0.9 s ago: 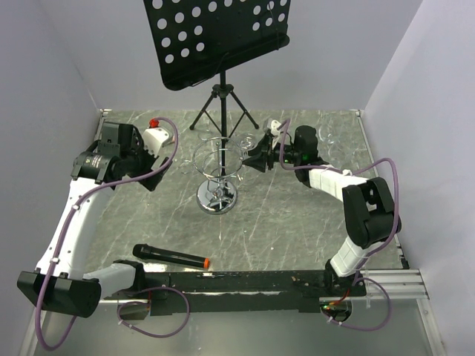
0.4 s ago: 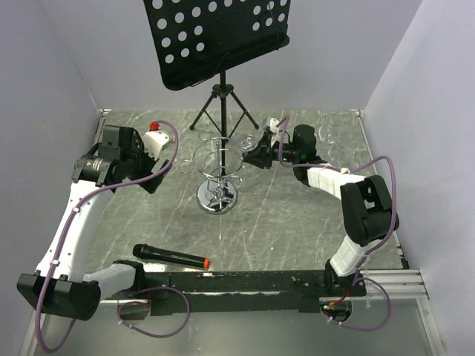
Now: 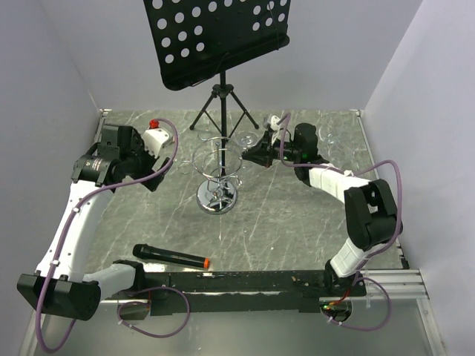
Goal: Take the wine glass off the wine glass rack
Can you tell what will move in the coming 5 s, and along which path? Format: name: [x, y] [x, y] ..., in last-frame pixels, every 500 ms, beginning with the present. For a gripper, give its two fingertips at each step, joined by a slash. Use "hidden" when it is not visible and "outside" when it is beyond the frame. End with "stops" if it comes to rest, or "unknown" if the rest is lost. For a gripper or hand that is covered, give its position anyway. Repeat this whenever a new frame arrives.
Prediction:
clear wine glass: [246, 155] [251, 154] [257, 151] [264, 150] [276, 155] [277, 172] [278, 189] [276, 202] [274, 205] [273, 205] [279, 203]
robot's left gripper: [141, 160]/[163, 179] [145, 139]/[166, 160] [150, 127]/[171, 150] [156, 128]/[177, 152] [203, 128]/[216, 158] [246, 139]/[251, 172] [252, 178]/[246, 205] [271, 196]/[262, 217] [283, 206]/[270, 223] [284, 208]/[272, 222] [292, 198]/[282, 216]
robot's right gripper: [242, 154]/[242, 154] [251, 153]/[252, 152] [258, 151]/[259, 151] [260, 144]/[261, 143] [274, 148]/[275, 148] [281, 160]/[282, 161] [275, 175]/[275, 176] [270, 185]/[270, 187] [268, 188]/[268, 189] [267, 189]/[268, 191] [278, 169]/[284, 181]

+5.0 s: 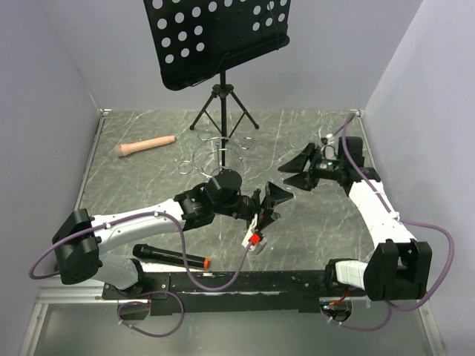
clear wine glass: [279, 202] [285, 210] [290, 212] [289, 214] [288, 216] [288, 217] [288, 217] [289, 213] [298, 182] [301, 171] [301, 172]
robot's left gripper: [292, 198]/[282, 216] [299, 200]/[293, 227] [297, 203]/[298, 228] [300, 199]/[305, 222] [303, 187]/[308, 216] [269, 154]/[276, 185] [226, 131]/[242, 156] [208, 125]/[228, 146] [204, 123]/[224, 144] [200, 122]/[221, 142] [190, 120]/[213, 138]
robot's right gripper: [278, 169]/[284, 181] [287, 163]/[298, 178] [294, 163]/[308, 172] [306, 159]/[325, 164] [310, 169]/[332, 169] [297, 182]/[314, 170] [290, 215]/[296, 190] [291, 215]/[297, 197] [298, 179]/[309, 165] [299, 167]/[311, 153] [298, 160]/[315, 145]

